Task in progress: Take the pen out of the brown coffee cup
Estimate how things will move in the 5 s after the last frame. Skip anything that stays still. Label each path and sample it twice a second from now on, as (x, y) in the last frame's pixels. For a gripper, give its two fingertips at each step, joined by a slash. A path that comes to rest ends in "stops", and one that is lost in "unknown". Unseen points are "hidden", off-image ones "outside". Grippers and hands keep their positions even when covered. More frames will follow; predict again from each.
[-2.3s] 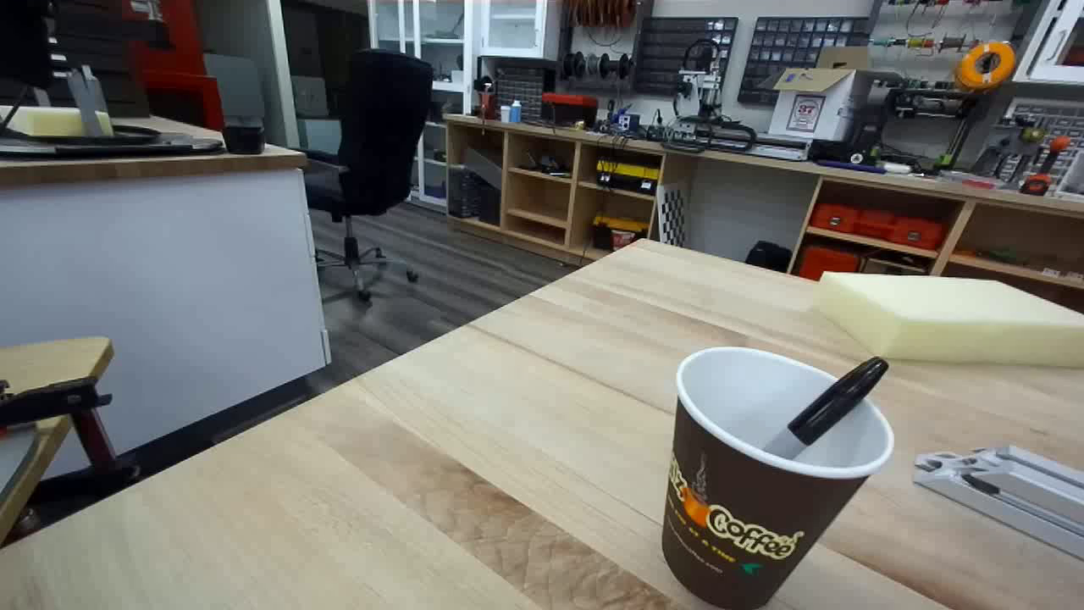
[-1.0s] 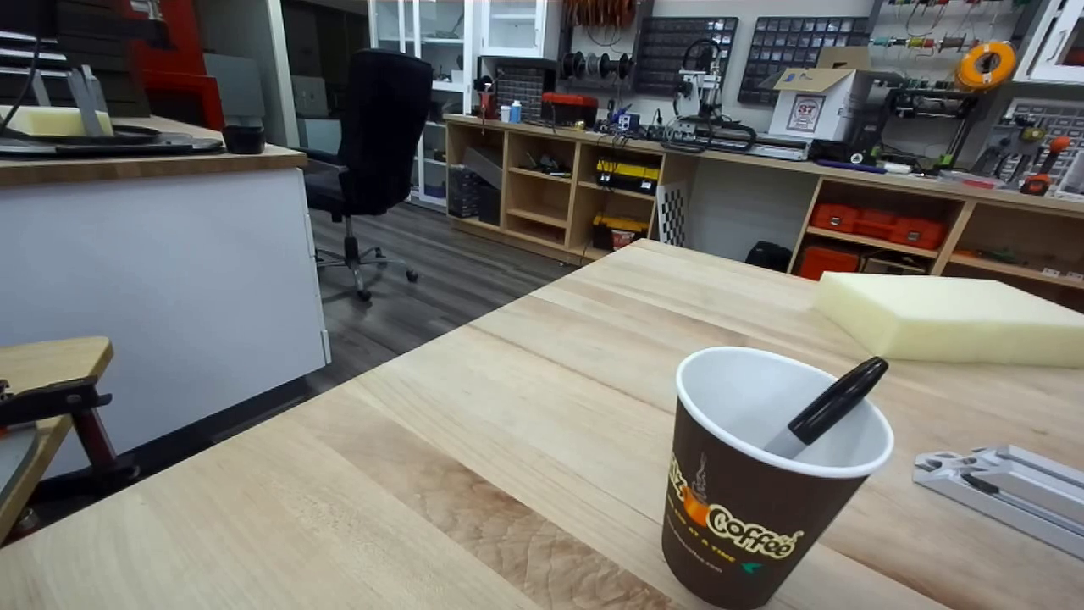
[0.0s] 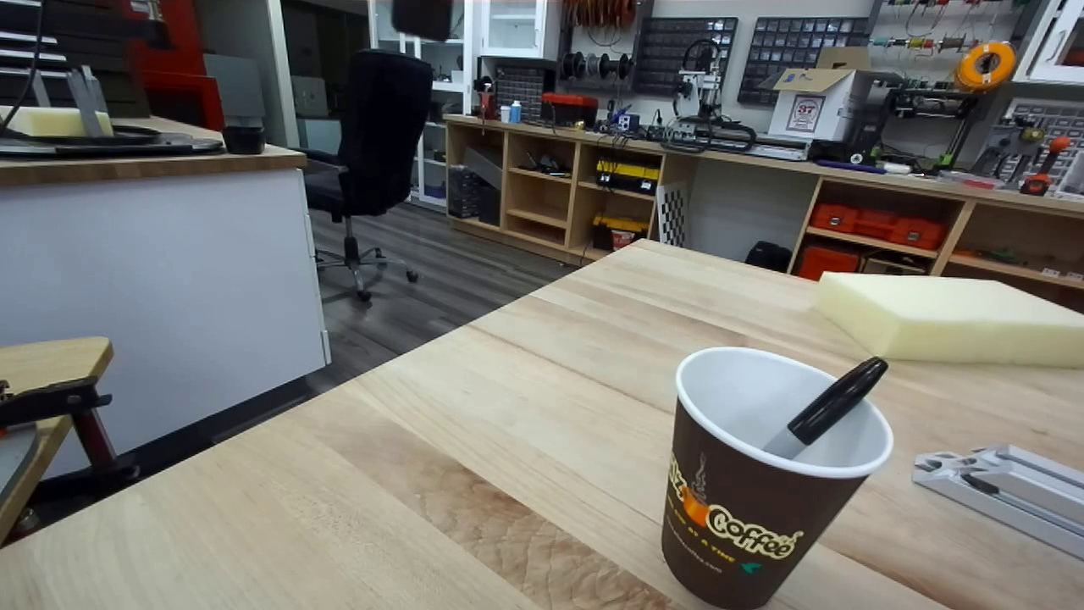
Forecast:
black Robotiq gripper: (420, 36)/(572, 0) (595, 62)/(783, 8) (640, 96)/(839, 57) (659, 124)/(854, 104) (687, 189)/(898, 203) (720, 271)/(960, 330) (739, 304)/(983, 384) (751, 315)/(981, 401) (783, 353)/(928, 419) (771, 334)/(955, 413) (803, 360)/(945, 425)

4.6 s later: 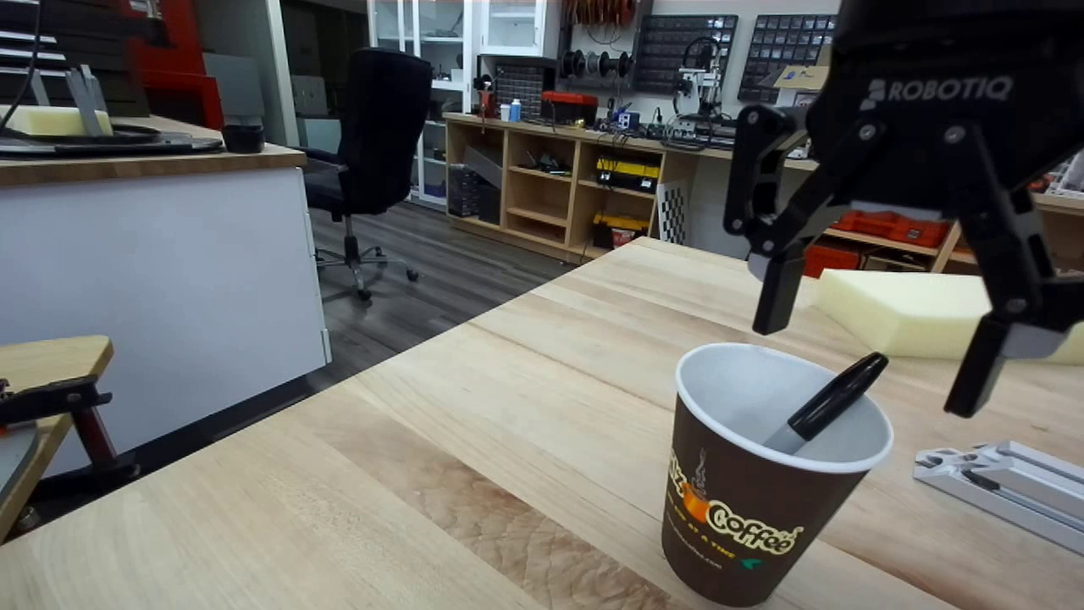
grey marker pen with black cap: (788, 446) (790, 436) (827, 477) (840, 483) (864, 493) (886, 472) (860, 387) (764, 287) (619, 220) (496, 271) (459, 327)
brown paper coffee cup: (771, 471) (771, 463) (846, 523) (878, 546) (886, 569) (883, 580) (879, 582) (882, 584) stops
black Robotiq gripper: (769, 330)/(960, 412) (811, 367)/(941, 429) (863, 390)/(918, 418) (877, 390)/(921, 412) (899, 386)/(950, 407) (917, 356)/(974, 373) (891, 268)/(947, 274) (797, 180)/(843, 182) (654, 135)/(684, 138) (517, 189)/(536, 192) (437, 213)/(466, 216)

